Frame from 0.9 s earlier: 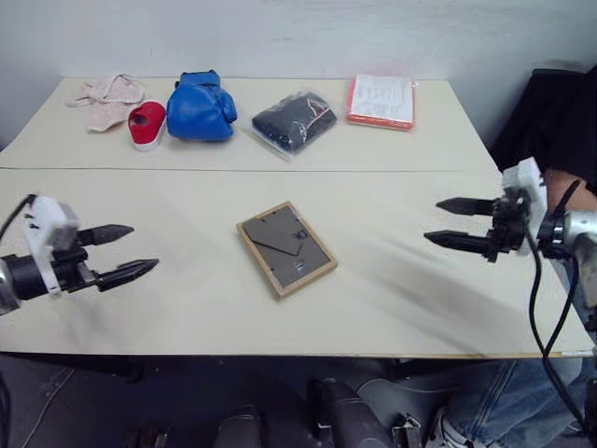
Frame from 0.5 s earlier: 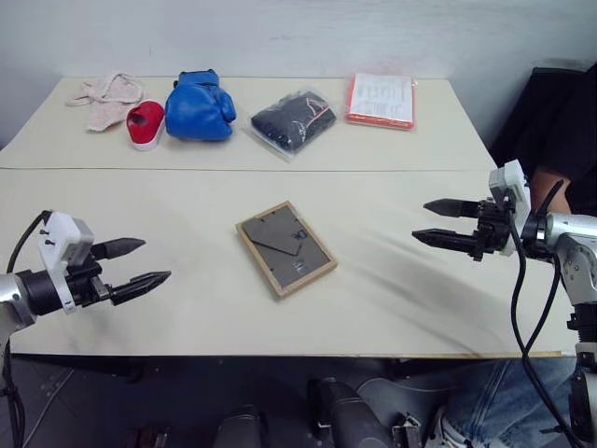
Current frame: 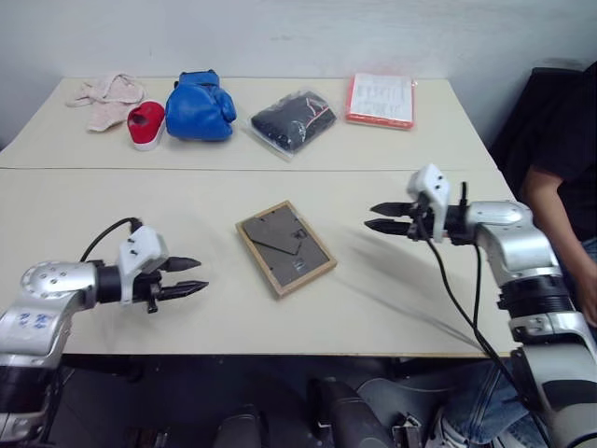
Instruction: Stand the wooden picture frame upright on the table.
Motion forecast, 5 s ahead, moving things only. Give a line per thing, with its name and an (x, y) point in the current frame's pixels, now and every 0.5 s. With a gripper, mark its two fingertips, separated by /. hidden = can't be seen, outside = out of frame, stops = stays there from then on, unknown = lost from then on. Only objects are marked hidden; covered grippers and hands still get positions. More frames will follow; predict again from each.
wooden picture frame: (286, 248) (286, 248) (290, 248) (293, 247) (292, 246) (285, 232) (285, 222) (289, 219) (288, 219) (286, 215) (262, 211)
left gripper: (201, 263)/(209, 283) (240, 259)/(244, 257) (254, 263)/(259, 261) (268, 268)/(275, 265) (283, 273)/(289, 269) (284, 267)/(288, 264) (284, 262)/(287, 259) (285, 259)/(289, 255) (283, 258)/(287, 254) (281, 255)/(287, 255) (250, 242)/(264, 264)
right gripper: (369, 209)/(364, 223) (329, 240)/(326, 239) (329, 249)/(326, 248) (328, 258)/(325, 256) (326, 264)/(323, 262) (333, 220)/(328, 237) (307, 197)/(295, 231) (311, 207)/(298, 236) (343, 222)/(343, 186) (303, 196)/(300, 186) (284, 193)/(280, 186)

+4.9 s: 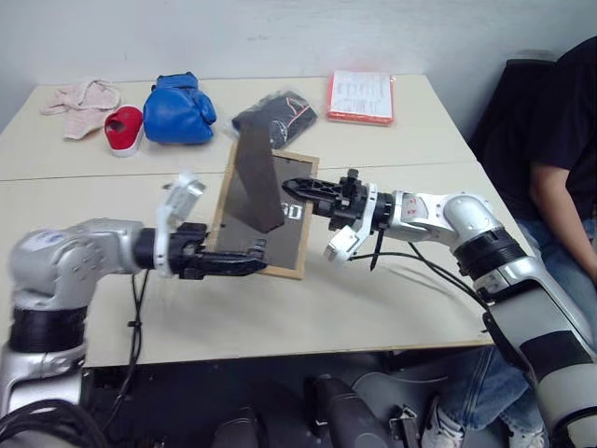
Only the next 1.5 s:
wooden picture frame: (264, 210) (253, 216) (279, 212) (288, 192)
left gripper: (256, 245)/(268, 265) (228, 232)/(249, 257) (215, 222)/(227, 239) (178, 200)/(201, 228)
right gripper: (285, 192)/(282, 185) (279, 198)/(275, 191) (303, 201)/(301, 192) (298, 216)/(303, 207)

